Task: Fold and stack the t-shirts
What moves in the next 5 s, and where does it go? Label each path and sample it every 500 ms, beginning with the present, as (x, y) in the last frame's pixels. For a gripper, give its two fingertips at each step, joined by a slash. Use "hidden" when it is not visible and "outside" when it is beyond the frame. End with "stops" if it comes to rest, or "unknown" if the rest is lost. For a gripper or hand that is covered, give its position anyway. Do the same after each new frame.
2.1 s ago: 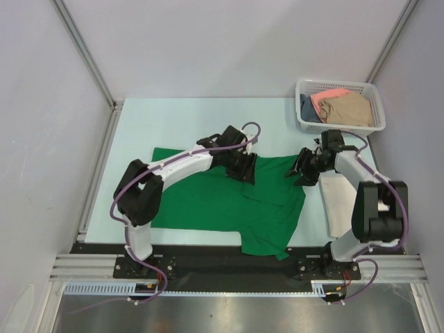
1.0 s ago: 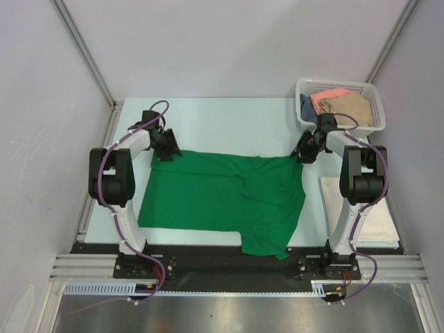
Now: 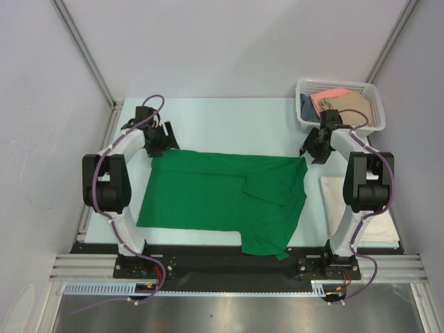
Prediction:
green t-shirt: (229, 196) (229, 196) (229, 196) (229, 196) (225, 193) (220, 177) (218, 169) stops
robot's left gripper: (163, 155)/(178, 148) (149, 151)/(163, 148) (150, 152)/(162, 150) (157, 153)/(160, 152) (154, 151)/(154, 151) (146, 142)/(146, 142) (131, 145)/(147, 138) (125, 177)/(142, 167) (133, 205)/(141, 195) (136, 214)/(142, 204) (135, 212)/(139, 205)
robot's right gripper: (302, 155)/(313, 162) (295, 155)/(308, 162) (295, 158)/(309, 165) (295, 159)/(303, 163) (297, 159)/(297, 159) (285, 130)/(285, 130) (275, 124)/(291, 128) (273, 158)/(292, 162) (279, 213)/(287, 216) stops

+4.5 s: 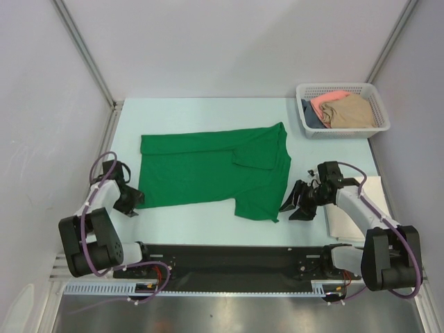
robot's left gripper: (136, 214)/(142, 204) (136, 212)/(139, 205) (137, 208)/(137, 208) (137, 207)/(137, 207) (137, 205)/(137, 205) stops
robot's right gripper: (280, 210)/(289, 217) (276, 210)/(286, 217) (264, 199)/(270, 202) (257, 213)/(259, 213) (249, 212)/(261, 212) (266, 211)/(274, 217) (269, 223)/(274, 232) (269, 216)/(272, 226) (270, 219)/(273, 227) (269, 221)/(270, 225) (267, 219)/(271, 231)

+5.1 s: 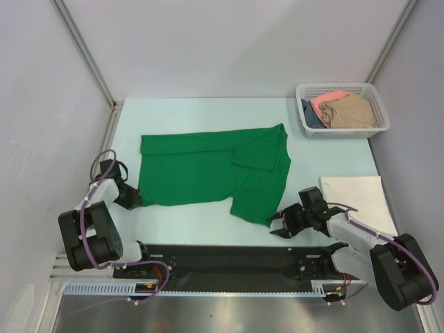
green t-shirt: (218, 170) (218, 170) (216, 165) (216, 156) (216, 152) stops
robot's left gripper: (140, 205)/(140, 205) (140, 205)/(140, 205) (136, 199)/(136, 199) (134, 172)/(134, 172) (138, 161)/(138, 161) (140, 159)/(140, 159) (140, 158)/(140, 158) (127, 162)/(138, 152) (160, 155)/(170, 149) (168, 162)/(177, 156) (164, 166)/(172, 160)
robot's right gripper: (267, 221)/(271, 232) (273, 222)/(273, 222) (277, 180)/(277, 180) (276, 142)/(276, 142) (271, 130)/(271, 130) (275, 131)/(275, 131) (275, 131)/(275, 131) (277, 129)/(281, 132) (267, 137)/(280, 146) (261, 150)/(272, 156) (278, 164)/(288, 166)

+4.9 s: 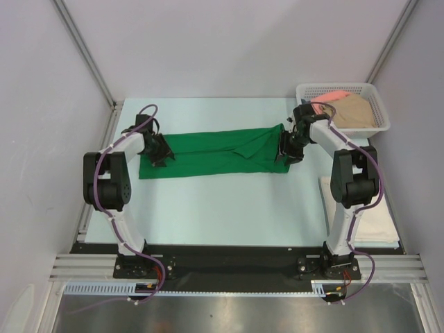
robot's left gripper: (166, 165)/(174, 159) (157, 167)/(165, 161) (153, 171)/(161, 165) (154, 168)/(164, 162) (165, 169)/(176, 164) (165, 169)/(176, 164) (165, 167)/(176, 161) (165, 167)/(175, 161) (166, 166)/(179, 160) (218, 138)/(230, 136) (231, 137)/(240, 136)
robot's right gripper: (276, 162)/(285, 165) (280, 169)/(288, 170) (288, 165)/(291, 166) (263, 143)/(278, 150) (249, 144)/(256, 154) (249, 146)/(255, 156) (248, 146)/(255, 155) (239, 118)/(244, 128) (257, 125)/(266, 135) (272, 137)/(284, 147) (279, 141)/(291, 150)

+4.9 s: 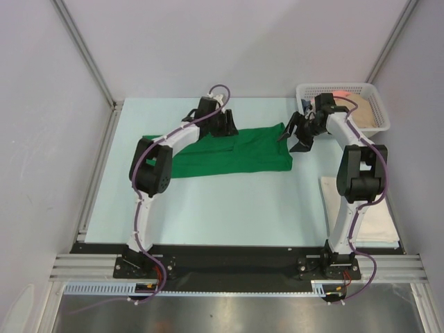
robot's left gripper: (229, 134)/(238, 133) (233, 142)/(241, 141) (238, 142)/(240, 141) (235, 138)/(235, 138) (225, 132)/(234, 131) (159, 138)/(174, 133) (156, 169)/(170, 163) (161, 168)/(173, 164) (170, 176)/(183, 174) (154, 189)/(164, 184) (151, 188)/(159, 180)
robot's right gripper: (279, 141)/(290, 151) (279, 140)/(291, 149) (279, 141)/(291, 150) (277, 143)/(287, 154) (279, 151)/(291, 163) (281, 168)/(289, 178) (281, 162)/(287, 169) (283, 148)/(283, 148) (274, 125)/(278, 127) (270, 116)/(288, 123) (275, 114)/(296, 122)

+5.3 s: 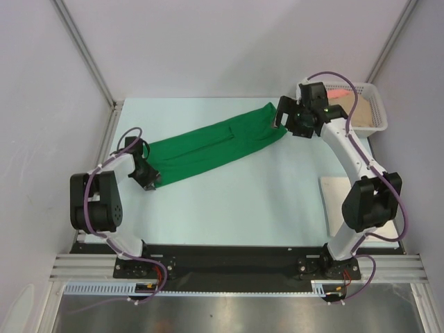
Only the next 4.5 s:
green t-shirt: (215, 146) (221, 147) (226, 159) (228, 176) (228, 179) (229, 178) (230, 176) (232, 172) (234, 169) (235, 166)
robot's left gripper: (155, 188)/(159, 184) (159, 186)/(159, 186) (195, 221)/(195, 221) (231, 243)/(240, 243) (226, 189)/(241, 191) (206, 152)/(219, 151) (195, 154)/(207, 152) (182, 176)/(196, 173) (182, 197)/(195, 194) (185, 210)/(196, 207)
robot's right gripper: (272, 127)/(293, 133) (270, 131)/(291, 137) (268, 143)/(289, 150) (271, 142)/(289, 149) (271, 129)/(284, 134) (272, 135)/(281, 138) (275, 128)/(275, 128) (269, 111)/(271, 112) (267, 108)/(286, 113) (240, 184)/(258, 188)

